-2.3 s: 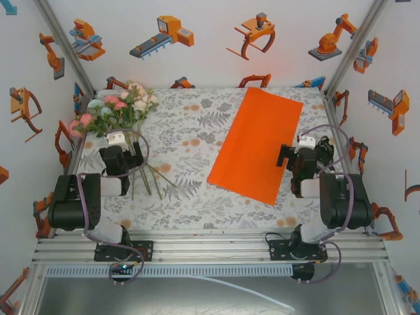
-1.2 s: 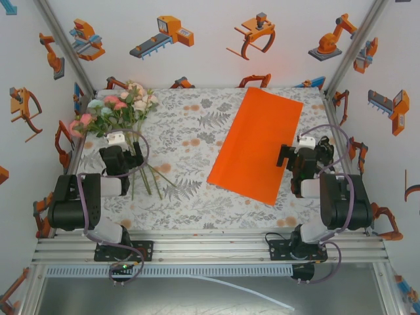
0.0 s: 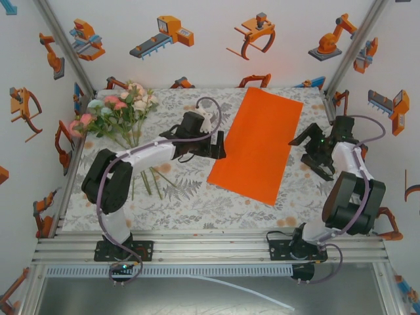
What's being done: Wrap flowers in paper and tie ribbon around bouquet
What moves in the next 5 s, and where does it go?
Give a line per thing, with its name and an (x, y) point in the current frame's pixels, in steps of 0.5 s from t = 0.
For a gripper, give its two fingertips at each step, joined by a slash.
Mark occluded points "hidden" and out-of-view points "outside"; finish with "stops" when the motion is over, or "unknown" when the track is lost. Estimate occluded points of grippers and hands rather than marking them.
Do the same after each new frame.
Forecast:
orange wrapping paper: (257, 146) (257, 146) (257, 146) (257, 146) (257, 146) (256, 145) (253, 144) (251, 145) (249, 144) (248, 144) (248, 148)
robot's right gripper: (299, 138)/(308, 151) (296, 138)/(301, 145) (298, 135)/(301, 140) (297, 135)/(300, 139) (296, 133)/(300, 139) (296, 133)/(299, 138) (292, 130)/(295, 135) (290, 132)/(293, 137) (285, 130)/(286, 134) (281, 130)/(283, 133) (283, 128)/(283, 128)

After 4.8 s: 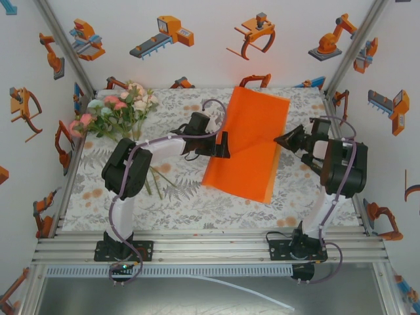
orange wrapping paper: (248, 145) (249, 152) (249, 155) (250, 157) (255, 159) (255, 148) (235, 142) (224, 143) (221, 144) (223, 146) (227, 153)
robot's left gripper: (213, 144)/(230, 146) (217, 130)/(237, 135) (253, 139)/(274, 146) (258, 146)/(272, 151) (256, 137)/(256, 137) (223, 119)/(223, 119) (183, 120)/(183, 120) (164, 111)/(169, 110) (172, 119)/(175, 118) (177, 150)/(177, 150) (175, 144)/(175, 144)
robot's right gripper: (282, 134)/(282, 134) (280, 124)/(280, 124) (284, 130)/(284, 130) (283, 128)/(283, 128) (286, 113)/(291, 125) (286, 146)/(286, 147) (281, 156)/(281, 156) (273, 175)/(273, 175) (277, 142)/(277, 142) (274, 154)/(274, 154) (277, 169)/(277, 169)

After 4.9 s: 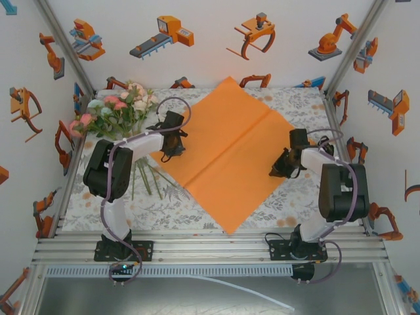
pink flower stem: (115, 142) (115, 142) (115, 142) (115, 142) (115, 142) (115, 144) (111, 139) (124, 108) (190, 80) (209, 100) (212, 113)
robot's left gripper: (176, 145)/(176, 145) (164, 145)/(164, 145) (153, 131)/(157, 129) (110, 126)/(116, 122) (108, 140)/(113, 135) (111, 144)/(115, 139) (104, 136)/(104, 136) (114, 103)/(114, 103) (196, 85)/(197, 85) (208, 93)/(209, 93) (210, 105)/(212, 104)
robot's right gripper: (277, 168)/(277, 168) (280, 168)/(280, 168) (280, 146)/(283, 149) (253, 134)/(263, 138) (251, 135)/(260, 140) (250, 132)/(260, 137) (251, 130)/(260, 135) (250, 128)/(260, 133) (257, 128)/(267, 132) (262, 131)/(272, 135) (262, 131)/(272, 135)

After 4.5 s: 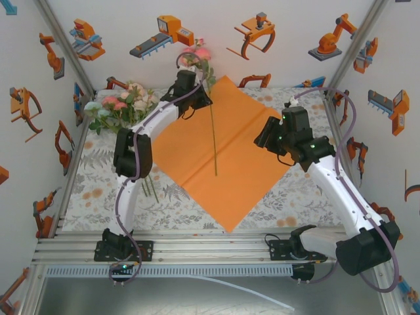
pink flower stem: (209, 100) (212, 113) (216, 125) (217, 131) (217, 131) (217, 131) (217, 131) (217, 131) (217, 131) (217, 131) (214, 132)
pale blue flower stem: (122, 142) (122, 142) (122, 142) (122, 142) (122, 142) (121, 141) (119, 138) (156, 134) (193, 129) (230, 125) (226, 129)
robot's left gripper: (208, 93)/(209, 93) (210, 105)/(212, 104) (205, 107)/(211, 105) (131, 92)/(137, 88) (113, 128)/(119, 124) (114, 139)/(119, 136) (113, 133)/(114, 132) (133, 93)/(135, 92) (218, 92)/(219, 91) (226, 111)/(227, 111) (215, 106)/(220, 105)
robot's right gripper: (262, 131)/(272, 135) (262, 131)/(272, 135) (262, 132)/(273, 137) (263, 133)/(275, 137) (261, 132)/(273, 137) (261, 133)/(272, 138) (248, 124)/(259, 128) (240, 117)/(249, 119) (246, 121)/(256, 124) (252, 126)/(262, 128) (253, 126)/(263, 129)

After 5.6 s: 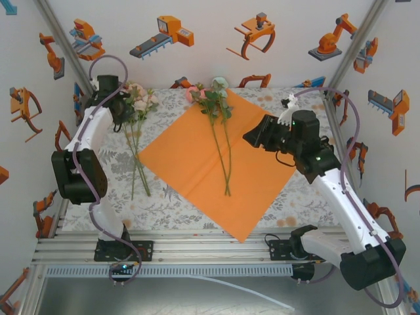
coral pink flower stem: (129, 140) (129, 140) (126, 122) (123, 105) (159, 107) (203, 115) (231, 122) (232, 129) stops
robot's left gripper: (119, 111)/(125, 108) (115, 132)/(121, 128) (120, 135)/(122, 134) (112, 107)/(112, 107) (199, 91)/(199, 91) (235, 105)/(235, 105) (227, 115)/(230, 114) (210, 95)/(215, 95) (121, 111)/(127, 108) (124, 123)/(131, 120) (128, 121)/(133, 119)
robot's right gripper: (251, 125)/(261, 127) (248, 125)/(258, 128) (249, 124)/(259, 127) (242, 121)/(251, 123) (243, 121)/(252, 123) (251, 125)/(260, 127) (252, 126)/(261, 128) (251, 126)/(260, 128) (241, 127)/(251, 129) (239, 123)/(249, 126) (239, 120)/(249, 122)

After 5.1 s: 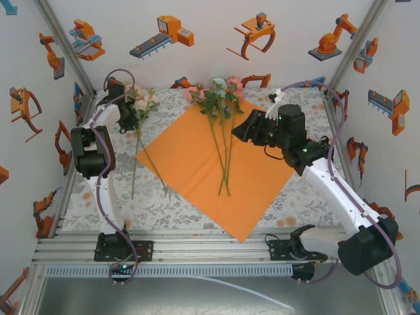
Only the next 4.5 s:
peach flower stem: (138, 131) (138, 131) (134, 117) (141, 108) (194, 114) (204, 122) stops
robot's left gripper: (129, 121)/(133, 119) (130, 121)/(133, 120) (130, 121)/(130, 121) (131, 88)/(131, 88) (195, 97)/(195, 97) (199, 112)/(200, 112) (193, 115)/(197, 112) (133, 96)/(139, 94) (135, 121)/(141, 120) (136, 129)/(142, 128)
robot's right gripper: (239, 120)/(249, 122) (239, 120)/(249, 123) (239, 120)/(249, 123) (239, 119)/(249, 122) (241, 122)/(251, 124) (245, 123)/(255, 126) (245, 125)/(255, 127) (245, 125)/(255, 127) stops

